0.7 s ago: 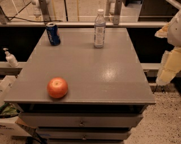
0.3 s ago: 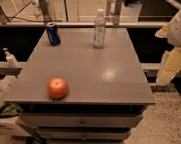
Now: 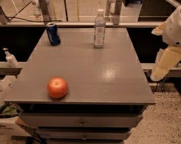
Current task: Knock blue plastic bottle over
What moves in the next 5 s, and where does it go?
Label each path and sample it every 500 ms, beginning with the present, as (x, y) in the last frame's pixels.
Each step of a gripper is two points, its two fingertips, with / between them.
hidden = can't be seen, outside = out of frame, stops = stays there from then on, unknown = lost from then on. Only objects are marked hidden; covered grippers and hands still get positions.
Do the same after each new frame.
clear plastic bottle with white cap: (100, 30) (100, 30) (100, 30) (100, 30) (100, 30) (100, 30) (100, 30) (99, 30) (88, 35) (76, 41) (74, 45)
robot gripper: (154, 79)/(152, 32) (137, 65)/(142, 26) (125, 54)/(133, 20) (115, 44)/(125, 16) (107, 39)/(116, 17) (100, 38)/(109, 20) (97, 37)/(105, 21) (96, 37)/(103, 22) (98, 41)/(102, 26) (102, 46)/(102, 30) (108, 50)/(105, 32)

